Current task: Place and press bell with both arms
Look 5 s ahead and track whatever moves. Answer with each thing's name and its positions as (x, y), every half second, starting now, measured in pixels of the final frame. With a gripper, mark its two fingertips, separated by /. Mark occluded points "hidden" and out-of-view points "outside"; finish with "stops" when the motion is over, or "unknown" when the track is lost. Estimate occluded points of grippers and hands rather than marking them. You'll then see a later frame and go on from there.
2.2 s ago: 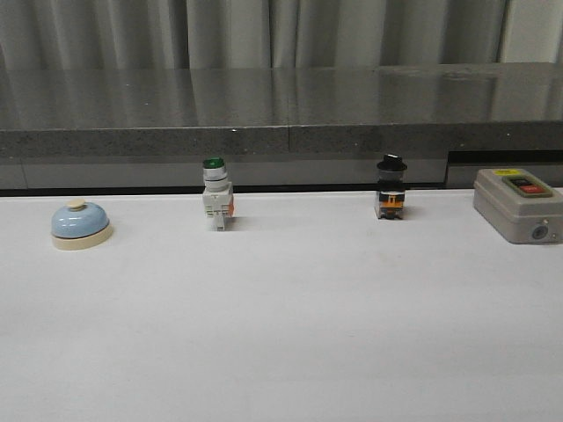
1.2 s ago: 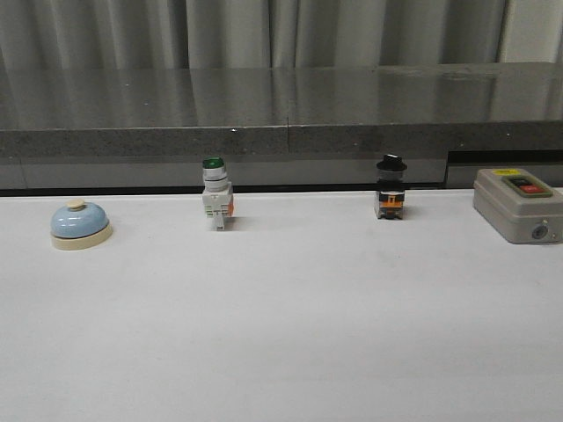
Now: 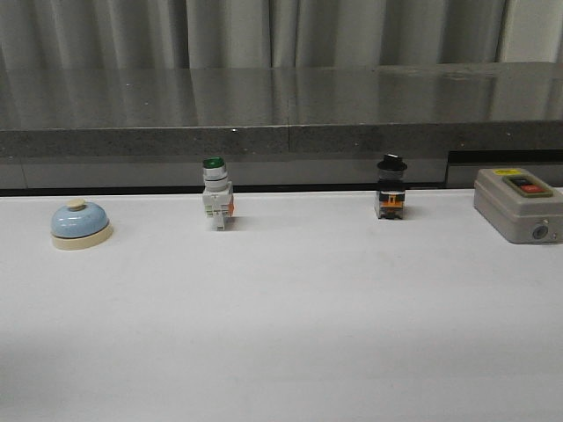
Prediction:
blue bell with cream base: (81, 226) (81, 226) (81, 226) (81, 226) (81, 226) (76, 205) (69, 178) (157, 116) (287, 222) (296, 267) (297, 267)
robot's left gripper: outside outside (40, 141)/(99, 140) (53, 186)/(107, 186) (58, 226)/(111, 227) (65, 236)/(104, 237) (63, 187)/(101, 188) (150, 123)/(190, 127) (275, 226)/(315, 241) (287, 272)/(325, 291) (278, 267)/(337, 296)

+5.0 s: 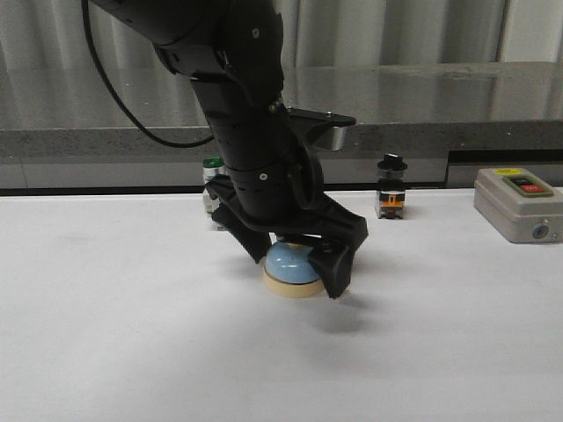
robot's left gripper: (278, 267)/(337, 296) (270, 162)/(334, 179) (49, 86)/(115, 89) outside outside outside outside outside outside outside outside

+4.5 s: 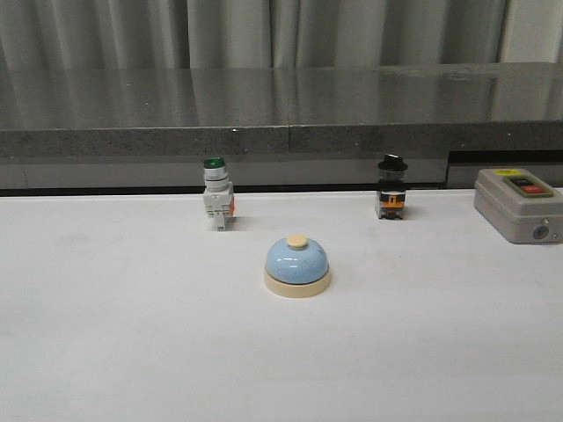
robot's right gripper: outside outside outside outside outside (359, 181)/(359, 181) (302, 212)/(302, 212) (297, 232)/(297, 232) (299, 229)/(299, 229) (379, 98)/(379, 98) outside

